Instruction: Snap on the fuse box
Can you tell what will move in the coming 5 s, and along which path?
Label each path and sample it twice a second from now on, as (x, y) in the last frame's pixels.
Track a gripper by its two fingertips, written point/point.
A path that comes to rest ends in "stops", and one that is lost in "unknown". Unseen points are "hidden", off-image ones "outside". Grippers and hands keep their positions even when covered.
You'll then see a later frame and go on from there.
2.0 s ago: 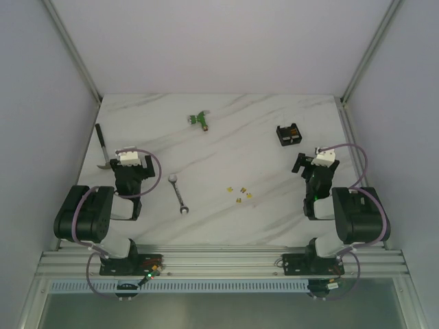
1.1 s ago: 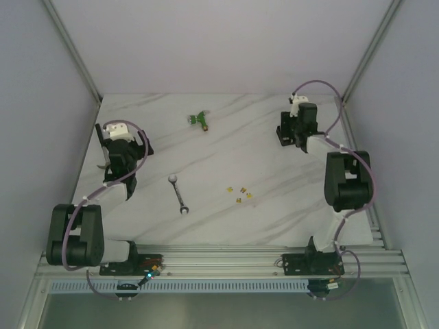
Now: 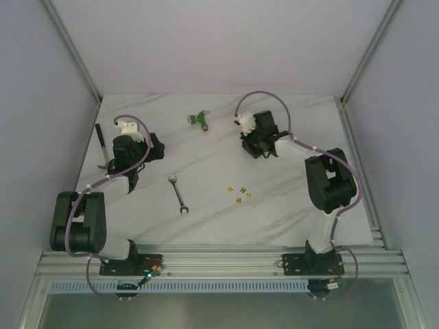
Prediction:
black fuse box: (254, 146) (217, 169) (217, 175) (221, 170) (222, 166) stops
robot's left gripper: (143, 148)/(163, 145) (147, 153)/(165, 148) (161, 158)/(178, 154) (167, 160)/(184, 156) (164, 160)/(181, 154) (161, 171)/(178, 162) (165, 176)/(182, 169) (167, 179)/(183, 173) stops
robot's right gripper: (248, 148)/(248, 148) (213, 174)/(213, 174) (215, 182)/(217, 176) (227, 176)/(232, 166) (228, 172)/(239, 162) (232, 182)/(247, 176) (225, 188)/(240, 183) (227, 188)/(242, 183) (231, 189)/(246, 184) (229, 191)/(235, 183) (228, 193)/(233, 184)

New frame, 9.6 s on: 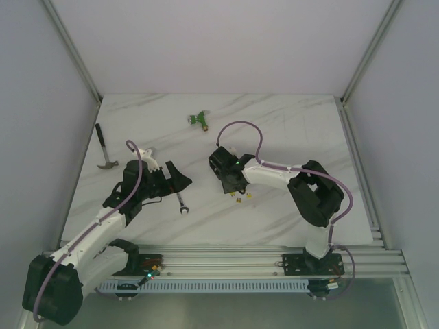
small yellow fuse: (233, 194) (233, 194) (233, 194) hidden hidden hidden hidden hidden hidden (207, 168) (211, 170)
robot's left gripper: (174, 185)/(191, 180) (174, 185)/(191, 180) (175, 185)/(191, 181) (177, 187)/(193, 183) (186, 184)/(201, 183) (203, 181)/(212, 183) (211, 175)/(218, 177) (216, 173)/(217, 173) (216, 172)/(216, 172) (207, 169)/(207, 169) (211, 170)/(211, 170)
robot's right gripper: (229, 191)/(235, 190) (229, 192)/(236, 190) (229, 193)/(236, 191) (230, 192)/(234, 191) (224, 178)/(229, 177) (216, 168)/(221, 168) (214, 168)/(219, 168) (214, 170)/(219, 170) (215, 168)/(224, 168) (222, 161)/(244, 152) (219, 172)/(233, 156)

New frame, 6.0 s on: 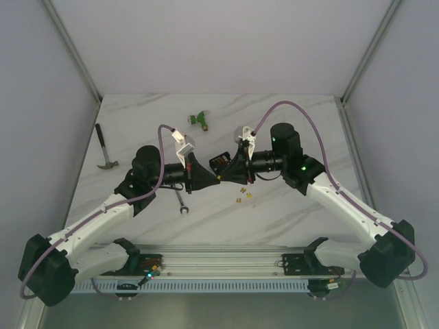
robot's left gripper: (220, 180)/(220, 180) (220, 181)/(220, 181) (221, 180)/(222, 183) (189, 157)/(209, 161) (170, 133)/(192, 130) (188, 151)/(202, 144) (198, 154)/(206, 149) (202, 156)/(208, 153) (205, 159)/(209, 156) stops
robot's right gripper: (220, 178)/(220, 174) (220, 181)/(220, 178) (221, 181)/(221, 180) (223, 166)/(223, 165) (222, 160)/(223, 160) (217, 159)/(218, 158) (216, 160)/(217, 159) (217, 163)/(218, 162) stops

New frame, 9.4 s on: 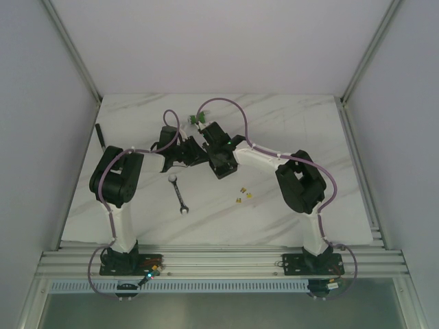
black fuse box: (224, 166) (224, 166) (224, 166) (224, 166) (224, 166) (224, 166) (224, 166) (224, 166) (224, 166) (223, 171) (222, 176)
robot's right gripper: (216, 162)/(220, 159) (215, 161)/(219, 159) (215, 161)/(219, 159) (213, 163)/(216, 161) (215, 161)/(216, 160) (216, 161)/(216, 161) (216, 161)/(217, 161) (217, 163)/(217, 162) (217, 163)/(217, 162) (216, 166)/(216, 165) (215, 175)/(217, 173)

